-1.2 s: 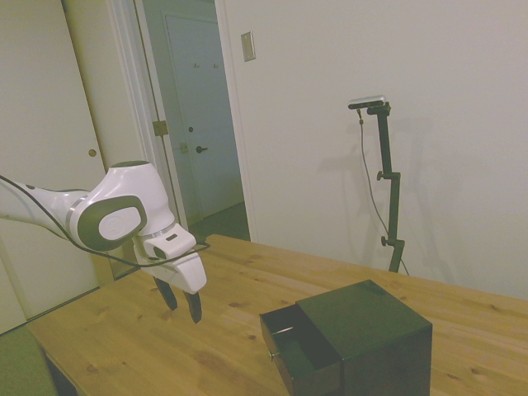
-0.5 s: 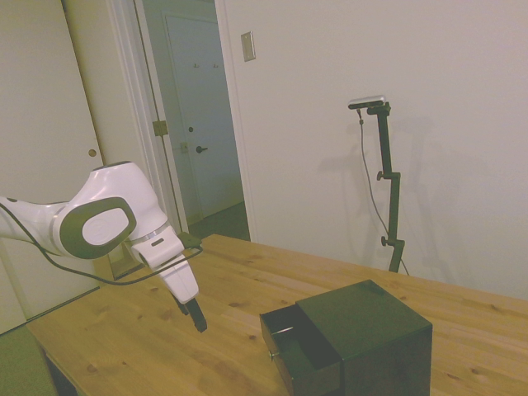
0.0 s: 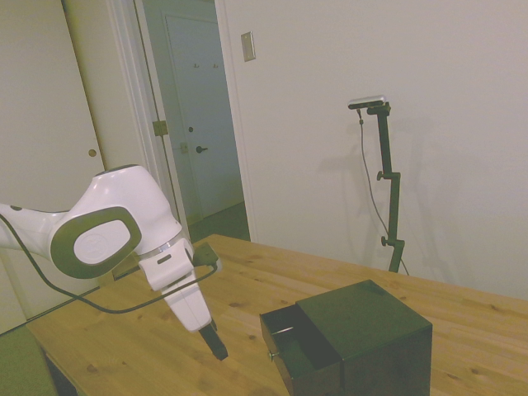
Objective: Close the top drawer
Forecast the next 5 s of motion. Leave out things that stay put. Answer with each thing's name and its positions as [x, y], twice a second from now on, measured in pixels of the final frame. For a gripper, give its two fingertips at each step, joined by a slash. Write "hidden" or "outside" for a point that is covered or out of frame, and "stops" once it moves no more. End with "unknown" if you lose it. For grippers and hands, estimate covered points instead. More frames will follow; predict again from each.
dark top drawer with metal knob: [320, 344] [320, 344] [320, 344] [320, 344] [324, 343] [332, 340] [342, 336] [351, 333] [357, 331] stops
gripper: [225, 355]/[216, 330] [245, 351]/[233, 327] [244, 348]/[233, 326] [247, 342]/[241, 328] [259, 333]/[257, 329] [273, 328]/[273, 328] [285, 327]/[285, 327] [293, 327]/[293, 327] [301, 328]/[301, 328] [304, 330]/[304, 330] [305, 330]/[305, 330]

